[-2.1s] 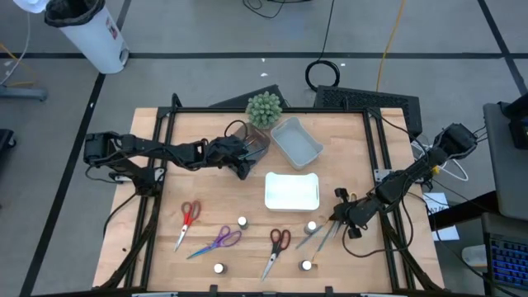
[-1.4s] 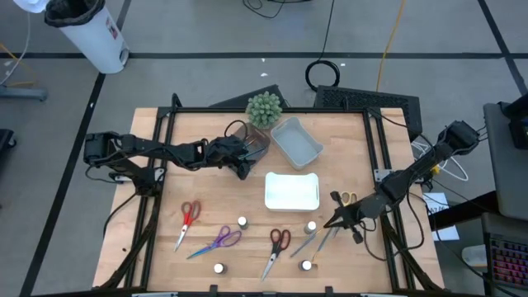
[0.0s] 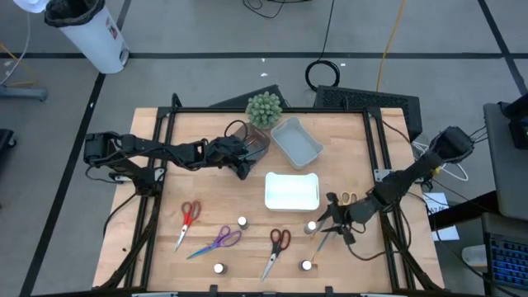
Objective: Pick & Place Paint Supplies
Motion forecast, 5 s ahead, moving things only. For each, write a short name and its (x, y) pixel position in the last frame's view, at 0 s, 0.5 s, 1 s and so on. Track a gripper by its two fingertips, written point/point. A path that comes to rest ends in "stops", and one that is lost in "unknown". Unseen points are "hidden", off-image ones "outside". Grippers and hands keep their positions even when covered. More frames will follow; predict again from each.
blue paintbrush: (320, 227) (323, 222) hidden hidden hidden hidden hidden (279, 180) stops
yellow-handled scissors: (343, 212) (344, 211) (358, 218) (365, 230) (362, 233) stops
robot's left gripper: (248, 152)/(255, 161) (248, 151)/(255, 161) (248, 152)/(255, 161) (248, 152)/(255, 161) (249, 151)/(256, 161) (267, 151)/(269, 164) (269, 164)/(269, 182) (273, 168)/(273, 185) (274, 170)/(274, 187) (274, 174)/(274, 182) (274, 182)/(274, 183)
robot's right gripper: (320, 233)/(317, 223) (315, 240)/(313, 233) (319, 234)/(319, 234) (320, 237)/(320, 237) (320, 235)/(320, 235) (292, 200)/(292, 200) (278, 182)/(278, 182) stops

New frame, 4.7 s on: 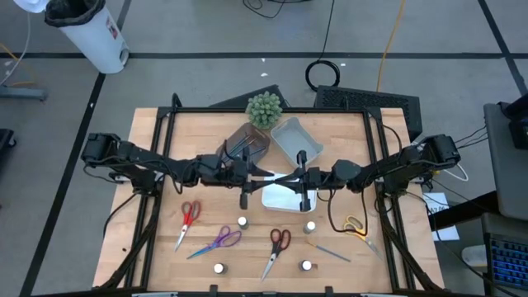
blue paintbrush: (276, 181) (275, 180) (271, 175) (251, 162) (231, 149) stops
robot's left gripper: (274, 175)/(274, 182) (274, 182)/(274, 182) (268, 176)/(268, 176) (249, 155)/(249, 155) (229, 140)/(229, 141) (231, 148)/(231, 148) (231, 148)/(231, 148) (228, 142)/(232, 147) (230, 137)/(235, 146) (219, 135)/(228, 142) (213, 134)/(224, 141)
robot's right gripper: (275, 180)/(275, 180) (275, 179)/(275, 179) (281, 179)/(282, 169) (285, 180)/(286, 169) stops

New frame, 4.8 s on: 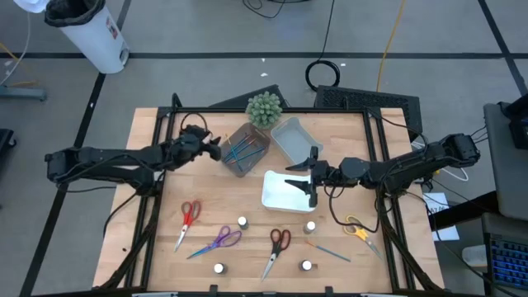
blue paintbrush: (233, 153) (233, 153) (233, 153) (235, 154) (239, 155) (242, 155) (245, 157) stops
robot's left gripper: (211, 132)/(221, 137) (213, 131)/(223, 136) (222, 132)/(232, 138) (232, 134)/(241, 139) (223, 132)/(233, 135) (230, 135)/(238, 140) stops
robot's right gripper: (285, 178)/(286, 168) (285, 177)/(285, 167) (284, 177)/(285, 167) (284, 177)/(285, 167) (284, 177)/(285, 167) (285, 178)/(285, 167) (297, 223)/(295, 211) (308, 255)/(307, 244) (307, 253)/(306, 243) (309, 250)/(309, 243) (312, 242)/(312, 242)

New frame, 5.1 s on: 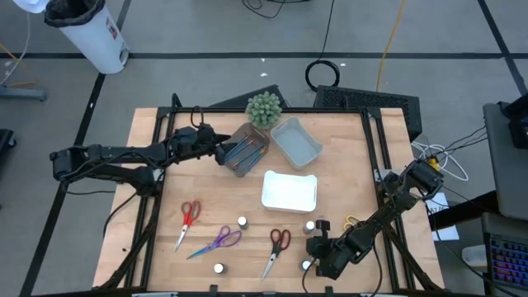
blue paintbrush: hidden hidden hidden hidden (304, 171) (304, 172) (300, 194) (299, 198) (293, 190) (286, 183) (277, 175)
robot's left gripper: (231, 137)/(237, 144) (231, 137)/(237, 144) (231, 137)/(237, 144) (232, 137)/(238, 144) (235, 141)/(240, 150) (236, 130)/(240, 139) (248, 144)/(247, 159) (267, 148)/(266, 164) (287, 166)/(284, 182) (291, 174)/(289, 186) (291, 175)/(291, 177)
robot's right gripper: (311, 243)/(311, 243) (304, 242)/(304, 242) (289, 254)/(289, 254) (278, 214)/(278, 214) (298, 167)/(298, 167) (304, 151)/(304, 151) (299, 192)/(299, 192) (289, 183)/(289, 183) (284, 176)/(284, 176) stops

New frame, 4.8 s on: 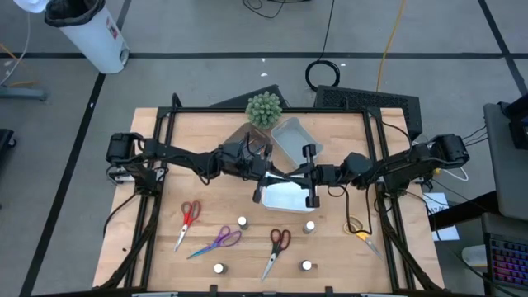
blue paintbrush: (282, 178) (269, 170) (255, 162) (242, 153) (243, 154) (248, 158) stops
robot's left gripper: (290, 179)/(290, 181) (275, 156)/(275, 157) (242, 133)/(243, 133) (243, 143)/(244, 144) (240, 141)/(244, 147) stops
robot's right gripper: (284, 175)/(284, 175) (285, 162)/(286, 155) (286, 163)/(289, 151) (286, 162)/(289, 151) (286, 163)/(289, 152) (285, 165)/(288, 154) (292, 197)/(294, 182) (314, 230)/(313, 214) (317, 235)/(317, 220) (306, 239)/(306, 225) (305, 235)/(305, 230)

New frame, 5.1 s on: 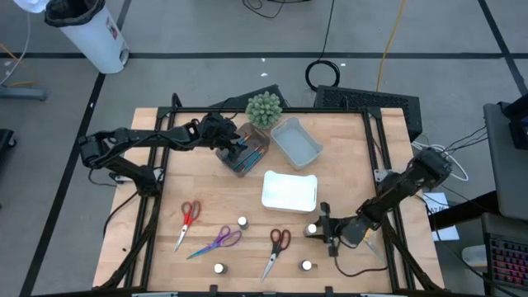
white-capped paint bottle: (310, 230) (313, 208) (298, 172) (288, 177) (289, 177) (290, 178) (290, 178) (290, 177) (288, 175) stops
robot's left gripper: (240, 137)/(247, 147) (244, 135)/(250, 145) (267, 149)/(269, 163) (278, 157)/(280, 174) (293, 169)/(293, 185) (291, 169)/(292, 185) (288, 168)/(287, 184) (295, 175)/(294, 187) (289, 171)/(288, 177) stops
robot's right gripper: (306, 237)/(305, 232) (306, 202)/(306, 196) (289, 180)/(290, 175) (281, 183)/(282, 179) (281, 185)/(282, 180) (282, 186)/(283, 182) (283, 184)/(284, 178) (283, 185)/(284, 180) (290, 194)/(290, 181) (294, 166)/(297, 151) (289, 175)/(289, 162)

